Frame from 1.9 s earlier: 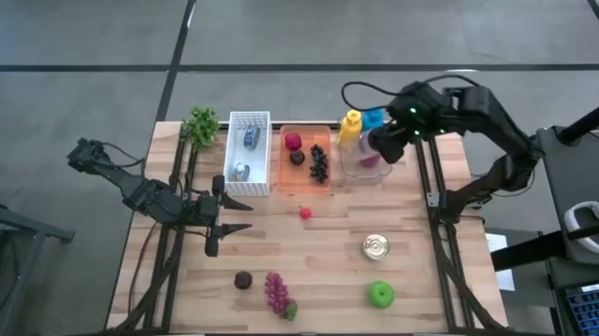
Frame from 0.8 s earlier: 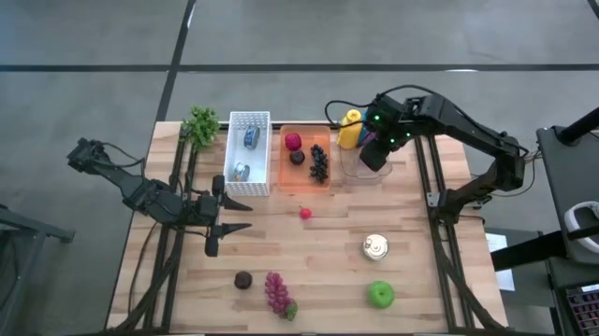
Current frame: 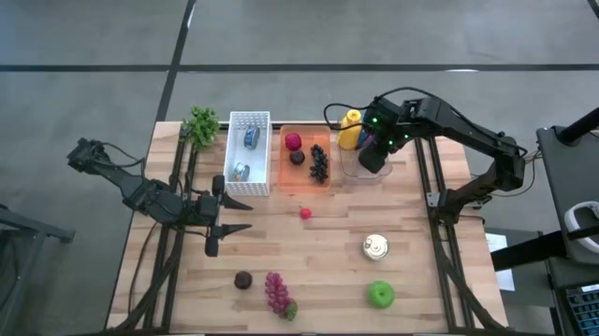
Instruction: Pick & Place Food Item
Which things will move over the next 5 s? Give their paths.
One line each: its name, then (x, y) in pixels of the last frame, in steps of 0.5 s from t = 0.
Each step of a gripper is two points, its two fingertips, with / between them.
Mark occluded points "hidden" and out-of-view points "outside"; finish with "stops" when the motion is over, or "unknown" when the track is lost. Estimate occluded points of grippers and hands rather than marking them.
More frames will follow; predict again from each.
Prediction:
robot's left gripper: (253, 209)/(252, 226) (253, 209)/(252, 226) (253, 210)/(252, 225) (253, 210)/(252, 225) (253, 210)/(252, 226) (259, 214)/(258, 230) (276, 229)/(275, 243) (290, 236)/(291, 250) (301, 225)/(304, 238) (304, 212)/(308, 223) (309, 207)/(313, 216)
robot's right gripper: (370, 155)/(374, 150) (369, 155)/(375, 148) (371, 151)/(377, 143) (374, 146)/(380, 140) (383, 148)/(384, 147) (371, 188)/(371, 188) (376, 213)/(376, 213) (375, 219)/(375, 219) (377, 224)/(377, 224) stops

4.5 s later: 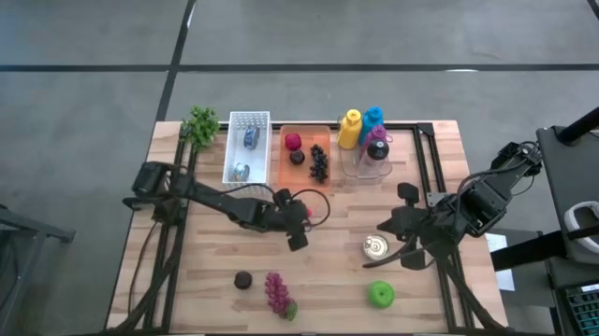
robot's left gripper: (304, 212)/(308, 223) (309, 207)/(313, 216) (305, 208)/(309, 218) (304, 210)/(308, 221) (304, 210)/(308, 222) (304, 211)/(307, 220) (308, 208)/(311, 217) (311, 179)/(316, 188) (300, 160)/(307, 166) stops

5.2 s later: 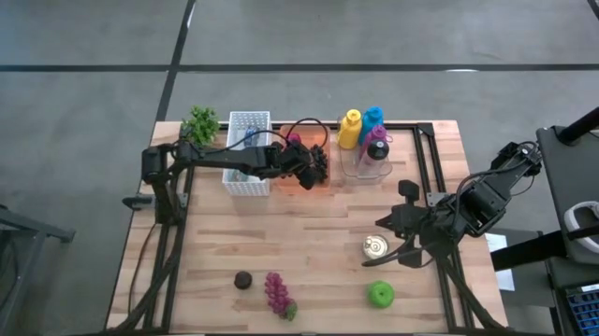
silver tin can: (375, 247) (375, 247) (375, 247) (375, 247) (375, 247) (375, 247) (375, 247) (367, 245) (352, 244) (333, 241) (329, 239)
robot's left gripper: (298, 159)/(308, 167) (298, 158)/(309, 169) (304, 170)/(311, 183) (304, 193)/(306, 202) (299, 208)/(300, 212) (293, 207)/(293, 212) (292, 207)/(292, 212) (291, 208)/(291, 213) (291, 208)/(291, 213) (290, 209)/(290, 214) (289, 217)/(288, 222)
robot's right gripper: (377, 224)/(377, 224) (377, 224)/(377, 224) (377, 224)/(377, 224) (382, 225)/(382, 225) (387, 232)/(387, 232) (378, 225)/(378, 225) (375, 241)/(375, 241) (370, 247)/(370, 247) (352, 246)/(352, 246) (331, 242)/(331, 242) (325, 239)/(325, 239)

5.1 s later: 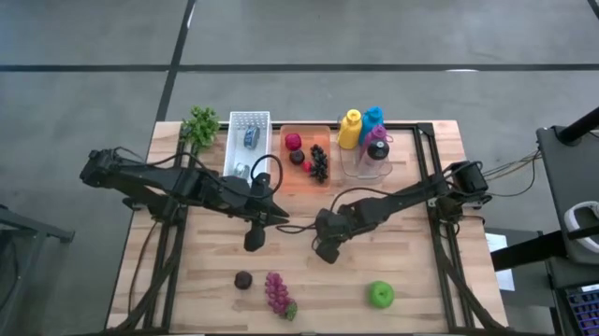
robot's left gripper: (289, 217)/(288, 222) (288, 217)/(288, 222) (288, 217)/(288, 222) (295, 219)/(294, 222) (307, 227)/(307, 227) (312, 234)/(312, 234) (316, 229)/(316, 229) (316, 228)/(316, 228) (318, 230)/(318, 231) (315, 229)/(315, 229) (312, 228)/(312, 228)
robot's right gripper: (325, 239)/(325, 239) (330, 232)/(330, 232) (340, 231)/(340, 231) (348, 235)/(348, 235) (357, 234)/(357, 234) (365, 231)/(365, 231) stops

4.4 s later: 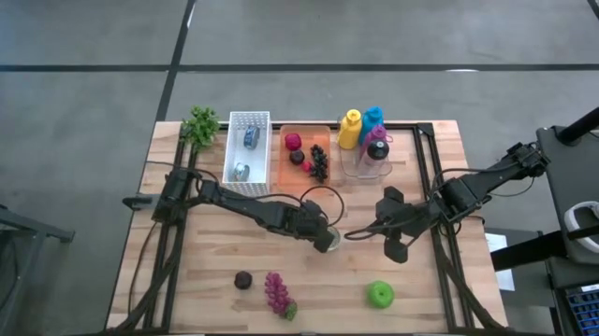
silver tin can: (328, 238) (325, 236) (320, 234) (316, 226) stops
robot's left gripper: (316, 230)/(316, 230) (312, 229)/(312, 229) (309, 225)/(309, 225) (301, 225)/(302, 225) (300, 225)/(300, 225) (293, 219)/(293, 219) (293, 216)/(293, 217) (301, 225)/(301, 225) (307, 220)/(307, 220) (318, 222)/(318, 222) (320, 228)/(320, 228)
robot's right gripper: (367, 230)/(367, 230) (366, 231)/(366, 231) (366, 231)/(366, 231) (365, 231)/(365, 231) (365, 231)/(365, 231) (365, 231)/(365, 231) (371, 228)/(371, 228) (381, 229)/(381, 229) (379, 232)/(379, 232) (371, 234)/(371, 234) (372, 233)/(372, 233)

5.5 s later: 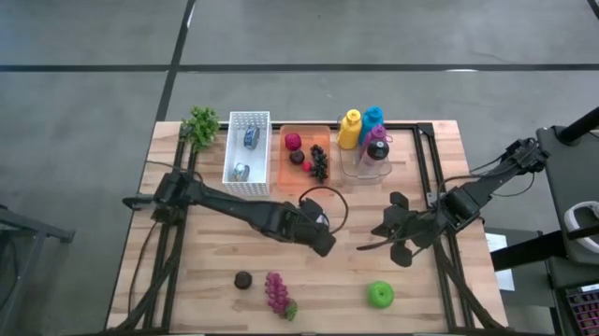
robot's left gripper: (316, 225)/(316, 225) (317, 226)/(318, 227) (317, 226)/(318, 227) (317, 224)/(318, 225) (315, 222)/(320, 225) (313, 221)/(323, 227) (307, 212)/(328, 225) (305, 215)/(325, 227) (301, 212)/(322, 224) (307, 212)/(326, 225) (308, 213)/(324, 224)

